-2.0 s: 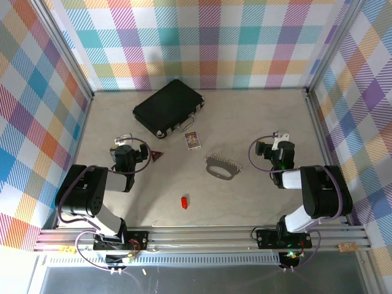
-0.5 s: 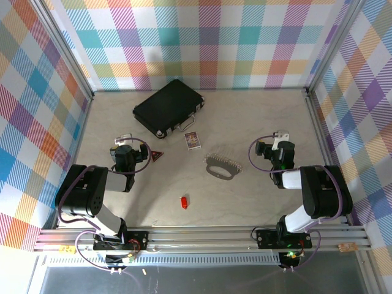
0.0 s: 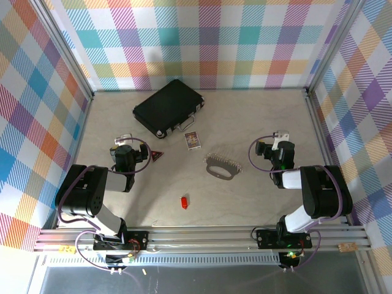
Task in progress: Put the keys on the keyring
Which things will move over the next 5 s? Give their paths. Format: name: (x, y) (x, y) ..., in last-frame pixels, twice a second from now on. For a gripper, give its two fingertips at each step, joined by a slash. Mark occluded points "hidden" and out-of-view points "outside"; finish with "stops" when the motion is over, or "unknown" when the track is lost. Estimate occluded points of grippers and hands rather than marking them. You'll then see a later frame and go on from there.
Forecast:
robot's left gripper: (120, 147)/(140, 143) (120, 147)/(140, 143) (120, 147)/(140, 143) (120, 147)/(141, 143) (117, 139)/(138, 136) (116, 135)/(136, 127) (138, 145)/(156, 138) (162, 151)/(182, 149) (187, 158)/(201, 158) (198, 159)/(207, 160) (202, 158)/(208, 158)
robot's right gripper: (262, 141)/(282, 143) (262, 141)/(282, 143) (262, 141)/(282, 143) (262, 141)/(282, 143) (262, 139)/(282, 140) (264, 122)/(284, 129) (237, 146)/(257, 149) (230, 154)/(250, 154) (228, 158)/(247, 159) stops

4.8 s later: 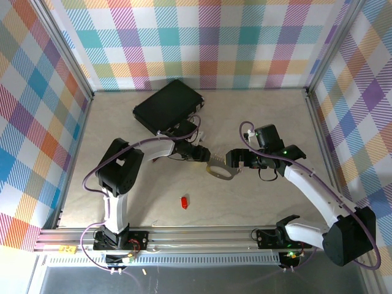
metal key holder plate with rings: (222, 167) (222, 167) (222, 167) (222, 167) (222, 167) (220, 164) (216, 158) (212, 151) (209, 146) (209, 145) (218, 149)
robot's left gripper: (201, 158)/(208, 159) (204, 157)/(209, 157) (204, 158)/(208, 158) (204, 159)/(206, 160) (205, 160)/(206, 160) (203, 160)/(203, 160) (204, 148)/(205, 148) (212, 141)/(212, 142) (209, 131)/(209, 131) (205, 129)/(205, 129) (207, 134)/(207, 134)
robot's right gripper: (228, 160)/(247, 161) (229, 159)/(248, 159) (230, 157)/(249, 156) (232, 153)/(252, 152) (233, 152)/(254, 151) (234, 152)/(255, 150) (229, 150)/(247, 146) (227, 156)/(238, 144) (237, 148)/(242, 138) (241, 140)/(245, 135) (236, 143)/(237, 141)

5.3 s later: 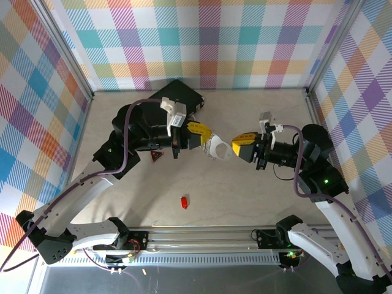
metal key holder plate with rings: (218, 148) (213, 153) (212, 151) (211, 150) (209, 149) (212, 147) (211, 147) stops
robot's left gripper: (210, 132)/(210, 133) (210, 134)/(210, 135) (210, 131)/(210, 131) (209, 129)/(209, 130) (205, 130)/(206, 130) (206, 129)/(206, 129) (204, 128)/(205, 129) (199, 128)/(199, 129) stops
robot's right gripper: (231, 144)/(232, 141) (222, 155)/(223, 152) (217, 164)/(220, 145) (218, 157)/(224, 142) (213, 156)/(218, 146) (212, 153)/(214, 150) (215, 151)/(216, 151) stops

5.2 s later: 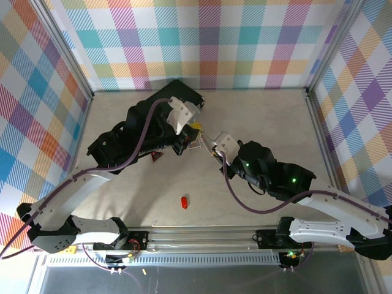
robot's left gripper: (201, 128)/(201, 128) (199, 128)/(199, 128) (205, 138)/(205, 138) (198, 135)/(202, 141) (197, 132)/(204, 143) (200, 131)/(206, 141) (199, 135)/(204, 145) (206, 133)/(208, 138) (197, 131)/(203, 141) (199, 132)/(205, 142) (200, 133)/(204, 141)

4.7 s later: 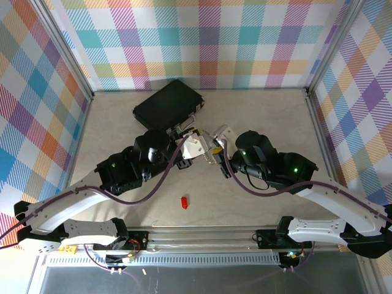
robot's left gripper: (200, 133)/(204, 141) (202, 135)/(205, 143) (204, 138)/(204, 139) (198, 129)/(198, 130) (189, 136)/(194, 146) (197, 136)/(204, 151) (208, 130)/(214, 141) (206, 130)/(212, 140) (203, 129)/(208, 136) (202, 127)/(206, 133) (204, 129)/(206, 131)

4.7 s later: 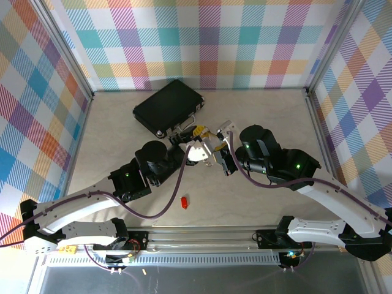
metal key holder plate with rings: (211, 148) (211, 147) (203, 142) (193, 145) (198, 162) (201, 170) (204, 178) (200, 174) (197, 173) (201, 179) (201, 175)
robot's left gripper: (203, 127)/(206, 132) (204, 129)/(205, 129) (198, 126)/(198, 127) (187, 127)/(188, 127) (193, 146)/(193, 146) (197, 153)/(197, 154) (198, 155)/(198, 155) (198, 156)/(198, 157) (197, 157)/(197, 158) (197, 159)/(197, 159) (195, 150)/(196, 159)
robot's right gripper: (214, 151)/(214, 151) (214, 152)/(214, 152) (210, 157)/(214, 152) (213, 164)/(218, 153) (213, 161)/(215, 153) (204, 159)/(205, 154) (202, 160)/(203, 155) (200, 158)/(200, 157) (200, 160)/(200, 159) (200, 162)/(200, 161) (203, 159)/(203, 159)

